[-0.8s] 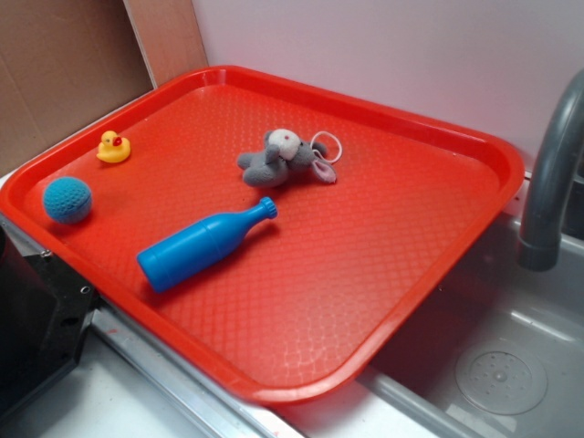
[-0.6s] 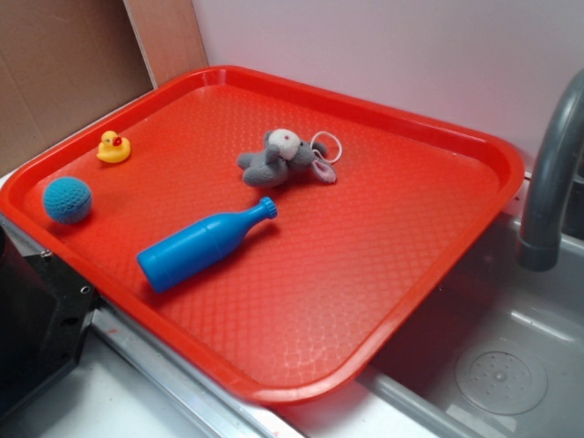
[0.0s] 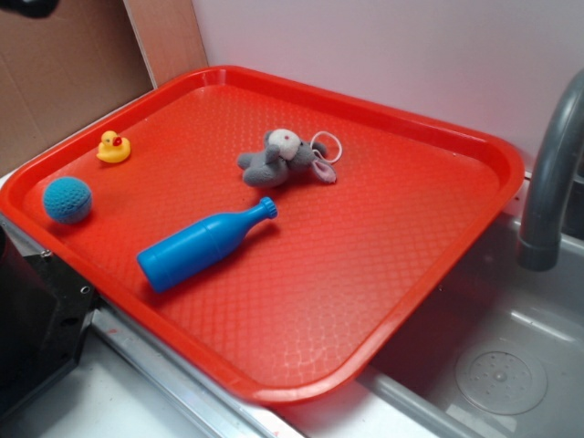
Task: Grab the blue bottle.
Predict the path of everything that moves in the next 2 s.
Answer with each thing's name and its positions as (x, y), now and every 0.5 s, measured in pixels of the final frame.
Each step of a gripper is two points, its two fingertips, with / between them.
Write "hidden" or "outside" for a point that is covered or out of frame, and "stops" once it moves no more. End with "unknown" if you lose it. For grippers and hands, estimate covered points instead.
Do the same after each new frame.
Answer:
blue plastic bottle: (201, 245) (201, 245) (201, 245) (205, 247) (219, 253)
robot's right gripper: outside/(42, 10) (70, 84)/(135, 98) (146, 184)/(201, 209) (192, 250)/(241, 287) (215, 258)/(255, 287)

